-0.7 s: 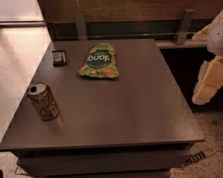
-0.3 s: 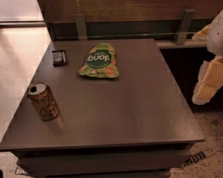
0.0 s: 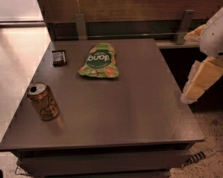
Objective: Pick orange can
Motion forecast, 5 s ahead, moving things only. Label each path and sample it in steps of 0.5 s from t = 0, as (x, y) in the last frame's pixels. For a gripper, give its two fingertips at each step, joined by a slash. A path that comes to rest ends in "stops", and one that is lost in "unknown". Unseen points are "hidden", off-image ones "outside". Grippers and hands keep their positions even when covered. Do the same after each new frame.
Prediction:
robot gripper: (184, 100)/(186, 38) (160, 105)/(163, 45) (140, 110)/(144, 52) (123, 115)/(127, 60) (108, 112)/(114, 60) (94, 108)/(103, 58) (75, 108)/(88, 59) (58, 109)/(73, 61) (47, 118)/(64, 67) (39, 121)/(55, 78) (34, 112)/(43, 90)

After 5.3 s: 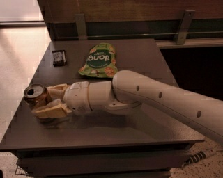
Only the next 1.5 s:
orange can: (40, 103) (39, 104) (39, 95) (38, 87)
robot gripper: (33, 112)/(42, 90) (32, 112)/(41, 91) (32, 105)/(41, 83) (32, 97)/(41, 74)

